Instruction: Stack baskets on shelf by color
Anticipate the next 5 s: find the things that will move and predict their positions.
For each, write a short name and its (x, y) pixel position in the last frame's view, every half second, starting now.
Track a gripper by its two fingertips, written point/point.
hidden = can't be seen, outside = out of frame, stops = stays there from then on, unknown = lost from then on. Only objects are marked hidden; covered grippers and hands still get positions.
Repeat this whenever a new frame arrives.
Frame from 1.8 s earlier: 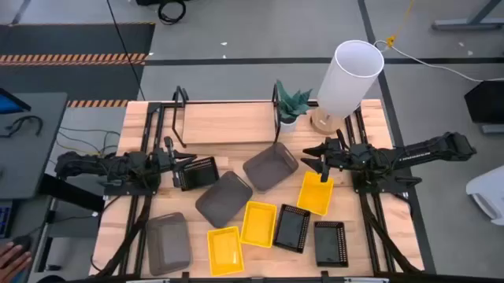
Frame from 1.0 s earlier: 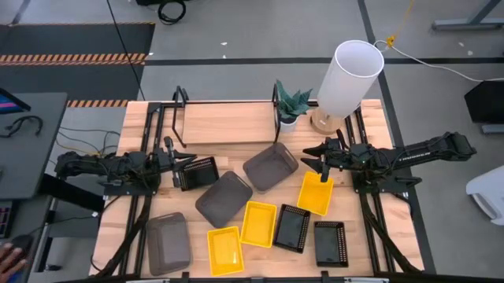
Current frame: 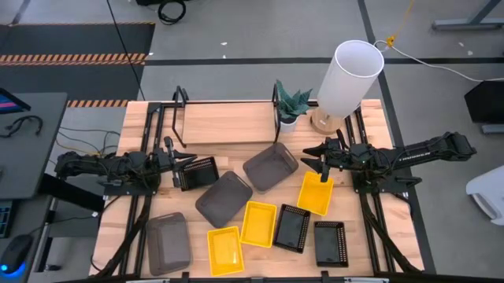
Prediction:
robot's left gripper: (197, 155)/(198, 157) (197, 155)/(198, 157) (197, 155)/(198, 157) (198, 160)/(198, 162) (196, 171)/(196, 172) (185, 191)/(185, 192) (177, 210)/(177, 210) (169, 205)/(169, 208) (168, 204)/(170, 215) (172, 208)/(173, 219) (173, 212)/(173, 217)

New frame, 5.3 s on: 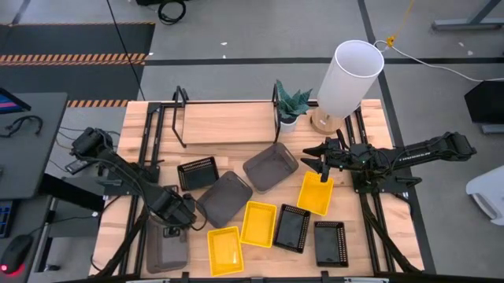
translucent gray basket: (167, 242) (164, 239) (179, 214) (205, 203) (213, 197) (211, 195) (209, 197) stops
translucent gray basket: (224, 200) (224, 200) (224, 200) (224, 200) (224, 199) (216, 198) (210, 198) stops
robot's left gripper: (175, 215)/(175, 216) (177, 211)/(177, 211) (196, 190)/(196, 190) (225, 176)/(225, 176) (234, 174)/(234, 175) (234, 176)/(234, 176) (232, 180)/(227, 184) (251, 174)/(247, 181) (257, 173)/(252, 181) (256, 177)/(251, 184) (252, 174)/(248, 181)

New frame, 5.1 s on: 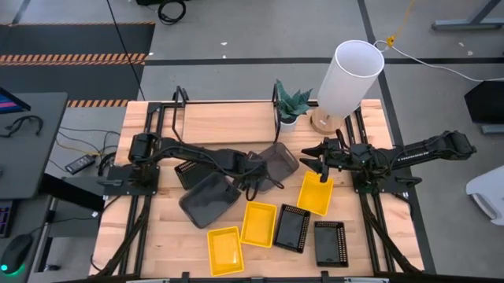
translucent gray basket: (272, 167) (271, 167) (265, 161) (257, 154) (238, 160) (216, 183) (212, 191) (209, 197) stops
robot's left gripper: (252, 174)/(248, 181) (251, 176)/(249, 179) (246, 179)/(246, 180) (241, 173)/(241, 173) (221, 181)/(221, 182) (197, 211)/(197, 211) (192, 221)/(192, 221) (193, 221)/(192, 221) (191, 215)/(189, 218) (197, 213)/(192, 226) (195, 212)/(192, 221)

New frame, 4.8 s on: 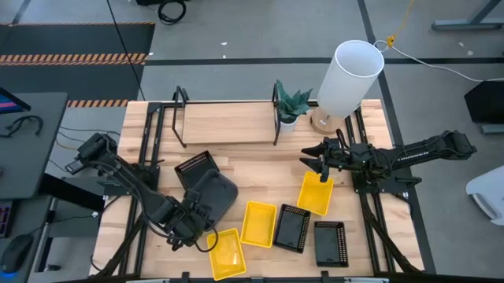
translucent gray basket: (209, 200) (210, 198) (210, 172) (210, 146) (209, 125) (202, 120) (199, 119) stops
translucent gray basket: (209, 200) (210, 199) (210, 173) (210, 148) (209, 126) (202, 121) (199, 119) stops
translucent gray basket: (209, 199) (210, 197) (210, 170) (210, 144) (208, 122) (201, 117) (198, 116) stops
black perforated basket: (197, 171) (196, 169) (190, 168) (184, 167) (180, 166) stops
robot's left gripper: (196, 213)/(192, 224) (194, 214)/(193, 217) (202, 216)/(202, 217) (206, 179)/(206, 180) (205, 143)/(205, 143) (199, 136)/(199, 137) (194, 134)/(194, 137) (195, 128)/(195, 136) (201, 133)/(201, 143) (205, 162)/(204, 171) (215, 194)/(213, 203)

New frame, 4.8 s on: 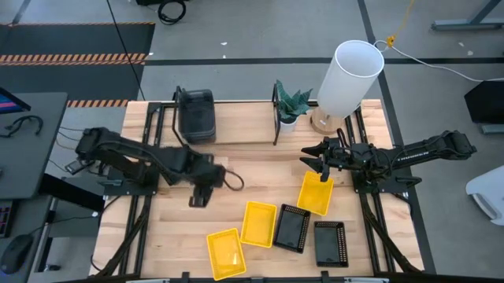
yellow basket: (258, 224) (258, 224) (258, 224) (258, 224) (258, 224) (257, 223) (255, 224) (247, 230) (239, 235) (232, 244) (227, 253)
robot's left gripper: (212, 181)/(210, 190) (223, 209)/(220, 218) (255, 201)/(253, 210) (267, 203)/(265, 212) (266, 203)/(265, 211) (265, 206)/(265, 208) (263, 200)/(262, 200) (250, 196)/(250, 197) (238, 212)/(238, 212) (228, 225)/(228, 226) (227, 230)/(227, 230)

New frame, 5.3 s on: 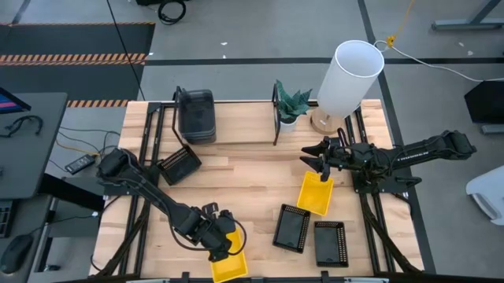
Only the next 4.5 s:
yellow basket: (228, 256) (227, 255) (227, 255) (230, 247) (233, 238) (237, 226) stops
yellow basket: (228, 255) (227, 255) (227, 255) (230, 246) (233, 237) (237, 225) stops
robot's left gripper: (226, 233)/(226, 234) (226, 227)/(229, 236) (219, 226)/(223, 235) (224, 226)/(228, 234) (235, 211)/(239, 219) (246, 198)/(249, 206) (272, 185)/(275, 194) (294, 180)/(298, 188) (296, 184)/(302, 193) (296, 185)/(302, 194)

